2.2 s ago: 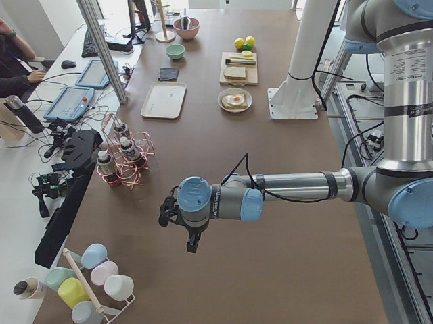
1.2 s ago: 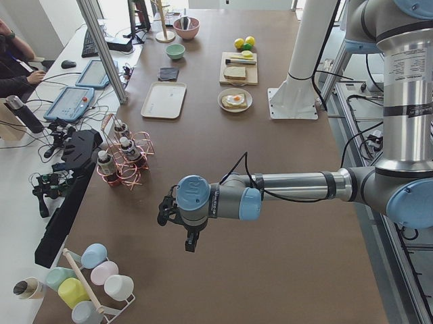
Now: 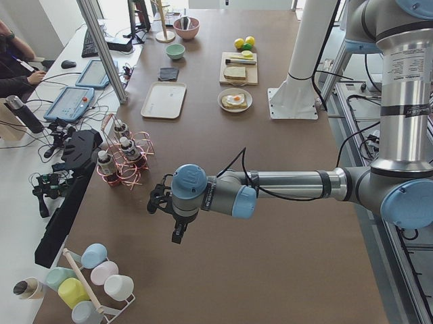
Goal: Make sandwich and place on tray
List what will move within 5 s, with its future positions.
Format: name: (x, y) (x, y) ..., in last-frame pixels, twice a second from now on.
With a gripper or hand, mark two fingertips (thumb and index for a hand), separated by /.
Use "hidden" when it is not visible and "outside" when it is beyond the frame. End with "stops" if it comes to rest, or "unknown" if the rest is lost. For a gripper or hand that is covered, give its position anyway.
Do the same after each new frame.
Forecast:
hand on the left: (43, 72)/(46, 74) (43, 72)/(46, 74) (43, 72)/(46, 74) (42, 71)/(46, 74) (41, 71)/(44, 74) (39, 71)/(43, 75) (37, 70)/(40, 74) (35, 70)/(37, 74) (33, 69)/(36, 73) (31, 69)/(34, 73) outside
hand on the right: (1, 26)/(0, 20) (1, 26)/(0, 21) (1, 27)/(0, 21) (1, 27)/(0, 22) (1, 27)/(0, 22) (1, 27)/(0, 22) (1, 28)/(0, 23) (1, 29)/(0, 24) (15, 46)/(15, 45) (35, 70)/(36, 74) (33, 63)/(33, 65)
robot's left gripper: (179, 237)/(187, 213) (172, 231)/(182, 208) (175, 210)/(185, 188) (184, 172)/(193, 152) (188, 152)/(194, 134) (192, 141)/(197, 123) stops
robot's right gripper: (228, 7)/(228, 2) (224, 6)/(223, 1) (222, 7)/(221, 3) (221, 14)/(220, 11) (218, 30)/(220, 27) (218, 50)/(221, 46) (224, 63)/(226, 59) (228, 65)/(230, 62) (230, 67)/(232, 64) (232, 70)/(234, 67) (233, 71)/(234, 68)

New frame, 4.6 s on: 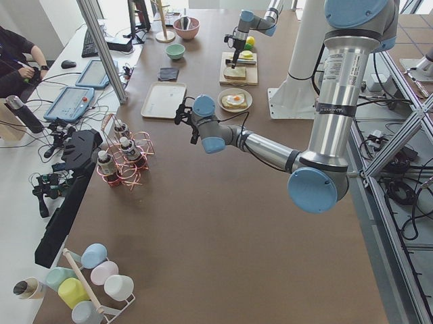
plain bread slice: (235, 72) (235, 72) (235, 72) (235, 72) (232, 73) (230, 73) (232, 82) (235, 90) (235, 93) (235, 96) (235, 98)
hand on the right: (39, 76)/(41, 80) (32, 60)/(32, 62) (25, 44)/(22, 43) (18, 28)/(14, 24) (19, 28)/(16, 22) (21, 27)/(17, 20) stops
robot's right gripper: (232, 71)/(234, 67) (233, 71)/(234, 68) (233, 71)/(234, 69) (232, 71)/(233, 70) (230, 64)/(230, 64) (226, 65)/(226, 65) (232, 78)/(232, 78) (232, 86)/(232, 85) (229, 89)/(229, 89) (231, 92)/(230, 91) (232, 93)/(232, 93)

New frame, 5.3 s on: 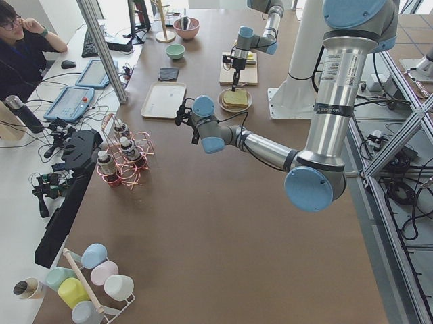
hand on the right: (23, 26)/(20, 20) (23, 26)/(20, 19) (24, 25)/(20, 18) (23, 25)/(20, 18) (23, 25)/(20, 18) (24, 25)/(21, 18) (31, 31)/(28, 25) (38, 37)/(35, 32) (39, 39)/(36, 34) (31, 34)/(29, 29) (24, 29)/(21, 24)
robot's left gripper: (195, 141)/(200, 124) (196, 141)/(201, 124) (196, 140)/(201, 124) (196, 139)/(201, 122) (202, 132)/(204, 115) (213, 124)/(215, 108) (228, 113)/(230, 98) (235, 109)/(237, 95) (234, 111)/(236, 97) (233, 117)/(235, 103) (233, 118)/(235, 109)
robot's right gripper: (232, 93)/(232, 93) (231, 92)/(231, 92) (230, 92)/(229, 91) (228, 89)/(228, 86) (218, 78)/(220, 74) (212, 64)/(214, 58) (215, 42)/(215, 36) (221, 21)/(220, 16) (219, 9)/(219, 3) stops

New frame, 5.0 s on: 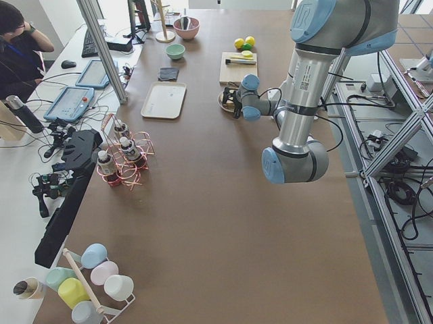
plain bread slice: (233, 97) (234, 96) (234, 95) (230, 94) (213, 91) (188, 89) (172, 89) (162, 90) stops
round white plate: (235, 100) (235, 99) (236, 98) (232, 97) (215, 94) (189, 92) (173, 91) (163, 93) (161, 96) stops
bread slice with fried egg: (234, 101) (235, 100) (235, 99) (231, 98) (214, 95) (189, 93) (172, 93) (163, 94) (161, 97) stops
hand on the right: (24, 29)/(21, 24) outside outside outside (44, 56)/(42, 54) (45, 58)/(48, 60) (46, 58)/(50, 63) stops
robot's left gripper: (233, 118)/(235, 109) (234, 118)/(235, 109) (234, 114)/(235, 113) (231, 110)/(231, 110) (212, 105)/(212, 105) (189, 102)/(189, 101) (170, 101)/(170, 101) (161, 105)/(161, 105) (160, 107)/(160, 102) (175, 119)/(176, 105) (192, 144)/(196, 128)

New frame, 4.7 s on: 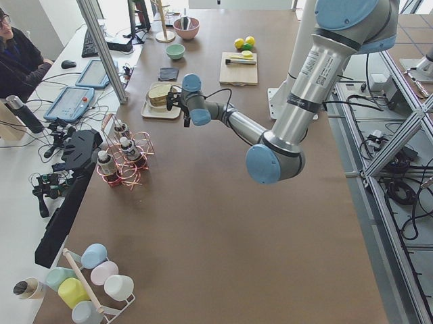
hand on the left: outside outside outside outside (46, 63)/(50, 68) (38, 77)/(41, 81) (34, 85)/(36, 89) (36, 79)/(40, 83) (36, 71)/(41, 75) (34, 61)/(38, 65) (32, 52)/(35, 56)
hand on the right: (46, 60)/(52, 63) (46, 60)/(52, 63) outside outside outside outside (37, 74)/(39, 80) stops
robot's left gripper: (186, 127)/(187, 112) (186, 160)/(192, 144) (165, 190)/(177, 171) (179, 234)/(189, 211) (179, 245)/(188, 221) (181, 246)/(189, 222) (186, 250)/(194, 226) (188, 251)/(195, 227) stops

